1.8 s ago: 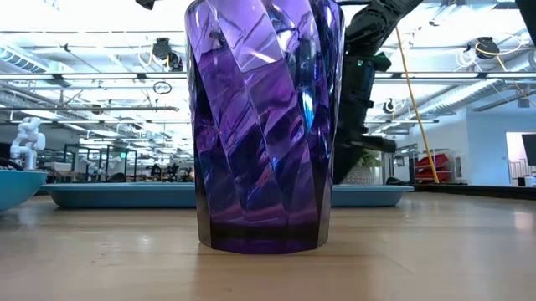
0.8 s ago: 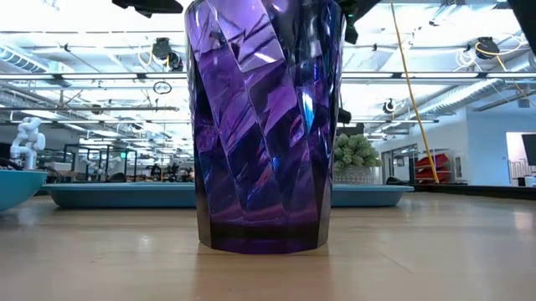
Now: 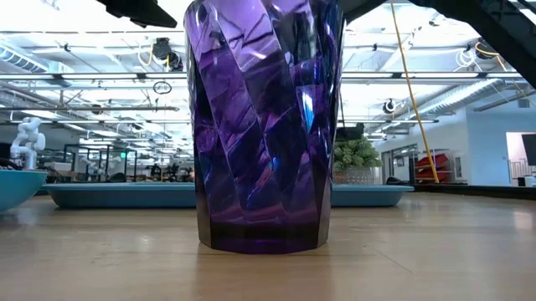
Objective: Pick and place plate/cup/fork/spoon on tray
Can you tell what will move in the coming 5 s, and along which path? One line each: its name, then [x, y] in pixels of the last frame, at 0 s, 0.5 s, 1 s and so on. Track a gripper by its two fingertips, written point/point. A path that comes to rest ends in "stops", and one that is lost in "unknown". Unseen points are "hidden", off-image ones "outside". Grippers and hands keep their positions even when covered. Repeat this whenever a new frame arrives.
turquoise plate: [8, 191] [8, 191] [8, 191] [8, 191] [8, 191] [8, 191] [8, 191] [8, 191] [8, 191] [15, 193] [58, 182]
robot's left gripper: [177, 26]/[175, 24] [177, 27]/[174, 25] [176, 27]/[174, 25] [178, 25]/[175, 23] [178, 26]/[176, 24] [177, 76]/[175, 75] [64, 56]/[55, 50] outside outside outside outside
robot's right gripper: [318, 189]/[318, 189] [328, 190]/[328, 190] [321, 190]/[332, 187] [314, 133]/[325, 131] [342, 99]/[349, 98] [375, 83]/[381, 82] [362, 65]/[368, 69] [365, 72]/[370, 77] [367, 76]/[372, 79] stops

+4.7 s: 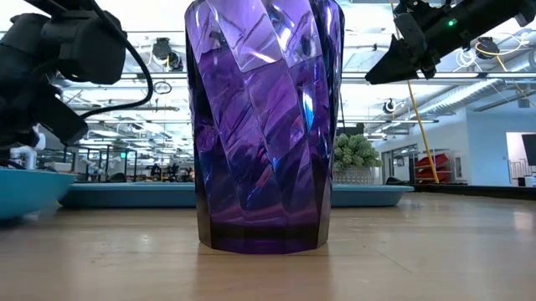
turquoise plate: [20, 194] [84, 175] [147, 155] [201, 144] [215, 164] [224, 179] [224, 184] stops
robot's left gripper: outside outside [92, 121]/[92, 121] [155, 143]/[155, 143] [166, 167]/[166, 166] [173, 172]/[175, 171] [175, 162]/[177, 161] [191, 76]/[191, 74] [224, 1]/outside outside [248, 14]/outside
robot's right gripper: [367, 76]/[372, 80] [368, 77]/[372, 80] [366, 72]/[370, 76] [361, 62]/[365, 66] [362, 63]/[366, 67] [361, 63]/[366, 66] [362, 63]/[366, 66] [362, 65]/[366, 68] [361, 67]/[366, 71] [363, 71]/[367, 75] [367, 80]/[370, 83]

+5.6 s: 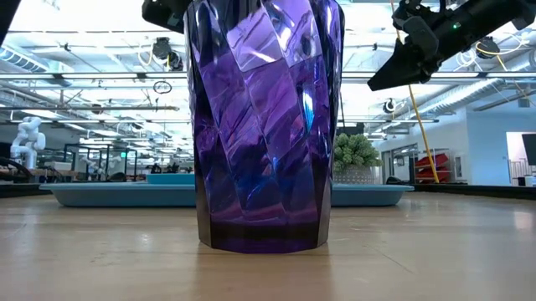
purple faceted cup: [264, 123] [264, 123] [213, 120] [165, 69] [174, 85] [183, 101] [193, 116] [159, 143] [157, 157] [165, 158] [165, 159]
robot's left gripper: [211, 57]/[231, 36] [222, 92]/[242, 72] [197, 98]/[197, 97] [167, 52]/[167, 51] [219, 32]/[219, 32] [213, 57]/[213, 57] [178, 99]/[178, 99] [143, 119]/[143, 119] [145, 138]/[145, 138] [150, 138]/[151, 138] [150, 138]/[151, 138]
robot's right gripper: [369, 83]/[372, 86] [375, 92]/[377, 94] [375, 92]/[377, 94] [376, 92]/[378, 95] [378, 95]/[380, 97] [379, 96]/[381, 98] [386, 110]/[388, 111] [392, 121]/[394, 123] [392, 121]/[394, 123] [397, 126]/[398, 127] [396, 125]/[397, 126]

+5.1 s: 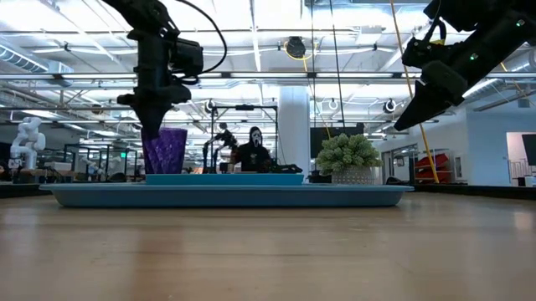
purple faceted cup: [164, 159] [164, 163] [158, 163] stops
robot's left gripper: [149, 138]/[151, 138] [148, 138]/[150, 138] [134, 146]/[136, 146] [147, 132]/[149, 132] [144, 133]/[146, 133] [162, 106]/[164, 106] [208, 41]/[209, 39] [169, 108]/[169, 107] [159, 127]/[158, 127] [133, 134]/[132, 132] [113, 146]/[111, 145]
robot's right gripper: [396, 125]/[397, 126] [396, 125]/[397, 126] [396, 125]/[397, 126] [395, 124]/[396, 125] [395, 124]/[396, 125] [397, 126]/[397, 128] [382, 116]/[382, 119] [359, 71]/[357, 80] [318, 97]/[318, 101] [340, 142]/[336, 142] [381, 175]/[376, 172]

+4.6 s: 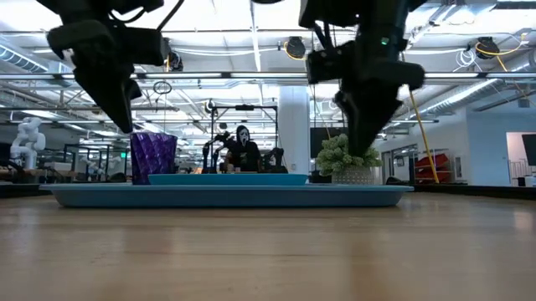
purple faceted cup: [154, 163] [154, 163] [154, 163] [164, 163] [174, 163] [177, 163] [178, 163] [172, 163] stops
turquoise plate: [228, 184] [228, 184] [228, 184] [240, 185] [253, 186] [256, 186] [257, 186] [253, 186] [252, 186] [256, 186] [257, 186]
light blue tray: [227, 196] [227, 196] [227, 196] [246, 197] [265, 199] [270, 200] [271, 200] [265, 200] [263, 201] [269, 202] [271, 203]
robot's left gripper: [128, 132]/[127, 131] [106, 152]/[103, 152] [120, 165]/[118, 167] [119, 179]/[117, 180] [125, 178]/[123, 179] [133, 176]/[131, 177] [105, 178]/[102, 179] [65, 217]/[60, 219] [55, 208]/[48, 209] stops
robot's right gripper: [358, 154]/[353, 154] [392, 182]/[386, 178] [369, 183]/[365, 179] [406, 204]/[401, 200] [445, 205]/[438, 203] [452, 206]/[445, 203] [455, 210]/[447, 206] [456, 210]/[447, 207] [465, 211]/[456, 210] [486, 213]/[475, 212] [493, 213]/[481, 212]

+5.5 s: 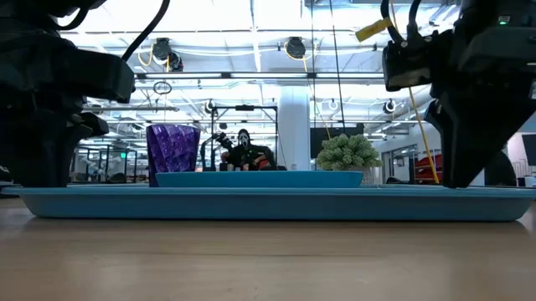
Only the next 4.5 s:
turquoise plate: [259, 186] [259, 186] [259, 186] [252, 186] [240, 186] [240, 186] [240, 186] [240, 186] [245, 185] [251, 186]
robot's left gripper: [55, 205]/[49, 206] [102, 170]/[99, 170] [119, 164]/[117, 165] [120, 164]/[117, 165] [120, 164]/[118, 165] [157, 150]/[156, 151] [178, 148]/[177, 150] stops
robot's right gripper: [457, 181]/[449, 182] [385, 167]/[388, 164] [364, 185]/[369, 182] [351, 185]/[356, 184] [349, 182]/[354, 183] [338, 150]/[343, 152] [305, 138]/[311, 141] [312, 164]/[316, 167] [331, 165]/[333, 172] [334, 154]/[335, 162]

